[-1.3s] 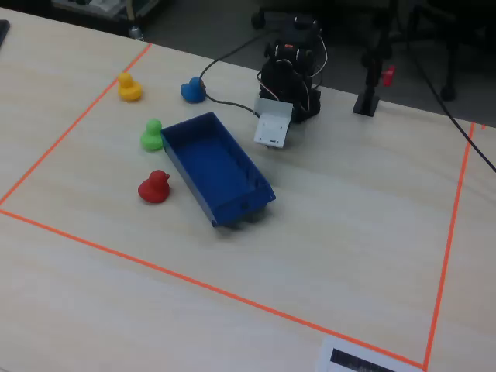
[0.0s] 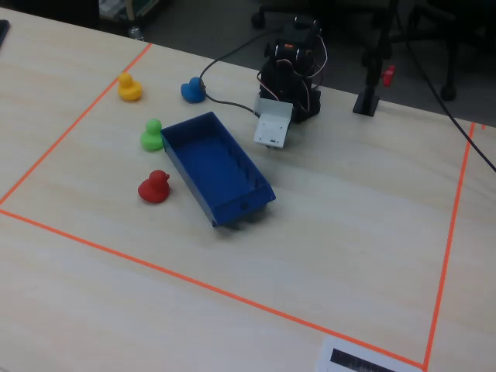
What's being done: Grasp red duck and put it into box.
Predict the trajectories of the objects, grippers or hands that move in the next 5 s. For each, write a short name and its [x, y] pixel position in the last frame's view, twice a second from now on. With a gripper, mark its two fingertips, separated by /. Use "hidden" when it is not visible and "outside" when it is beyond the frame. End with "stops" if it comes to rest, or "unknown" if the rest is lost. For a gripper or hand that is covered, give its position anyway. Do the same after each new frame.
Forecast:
black robot gripper: [267, 146]/[274, 147] [267, 146]/[274, 147] [267, 146]/[274, 147] [267, 146]/[274, 147] [266, 146]/[273, 147] [260, 138]/[268, 139] [228, 131]/[237, 133] [161, 155]/[174, 163] [151, 168]/[165, 177] [156, 177]/[171, 187] [161, 179]/[175, 189]

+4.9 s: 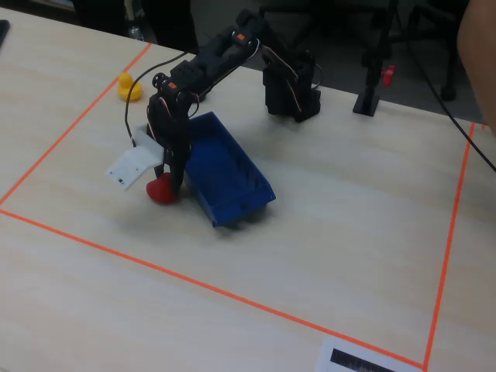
red rubber duck: [163, 189] [165, 165] [168, 141] [181, 132] [208, 146] [210, 162] stops
black robot gripper: [160, 184]/[175, 195] [163, 159]/[177, 169] [166, 134]/[178, 144] [179, 125]/[190, 135] [208, 140]/[218, 150] [203, 143]/[219, 156] [228, 132]/[241, 140] [253, 121]/[262, 124] [265, 123]/[271, 124] [267, 132]/[273, 133] [269, 142]/[275, 143]

